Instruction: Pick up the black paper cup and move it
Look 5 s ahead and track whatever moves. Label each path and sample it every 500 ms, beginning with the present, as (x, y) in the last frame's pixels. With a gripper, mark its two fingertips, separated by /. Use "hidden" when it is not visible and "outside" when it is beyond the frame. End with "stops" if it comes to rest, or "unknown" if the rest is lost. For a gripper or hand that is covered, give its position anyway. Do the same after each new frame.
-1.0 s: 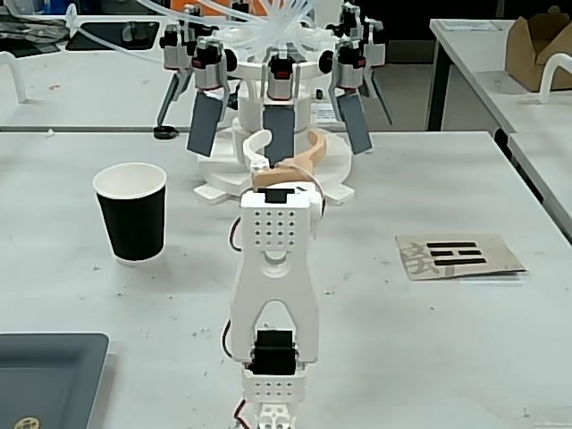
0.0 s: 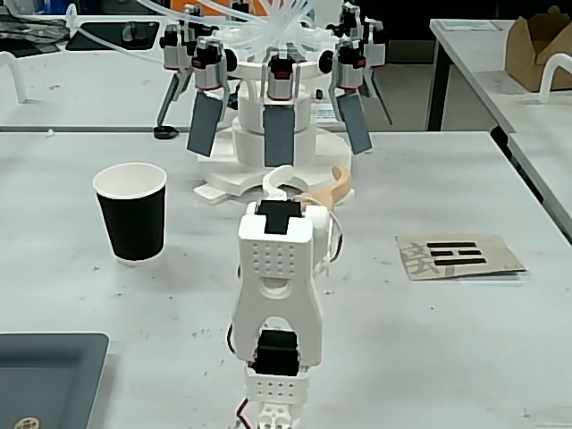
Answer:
white and tan gripper: (290, 170)/(338, 170) (267, 178)/(323, 179) (241, 195)/(315, 197) (196, 204)/(288, 195) (154, 211)/(261, 191) (119, 214)/(232, 184) (94, 216)/(207, 181) (81, 217)/(191, 182) (74, 213)/(181, 180) (69, 208)/(173, 176) (79, 201)/(170, 177)

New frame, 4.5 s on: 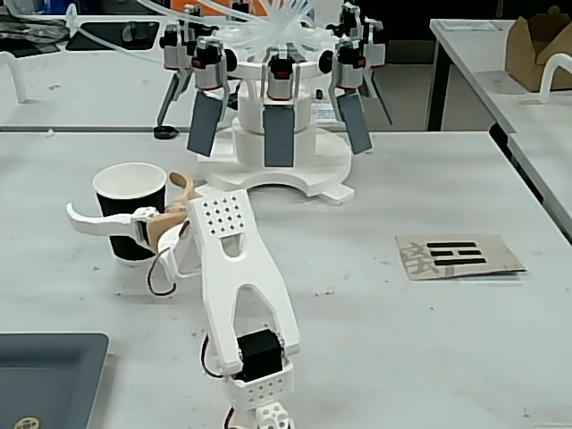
black paper cup: (133, 214) (134, 213) (134, 213) (138, 211) (145, 207) (156, 190) (187, 177) (222, 173) (251, 179) (275, 185) (280, 185)
white and tan gripper: (69, 208)/(173, 176) (79, 201)/(170, 177) (89, 194)/(167, 178) (100, 189)/(168, 178) (110, 185)/(171, 176) (121, 169)/(181, 157) (153, 157)/(214, 145) (190, 151)/(252, 140) (221, 157)/(283, 151) (247, 162)/(309, 161) (251, 162)/(312, 161)

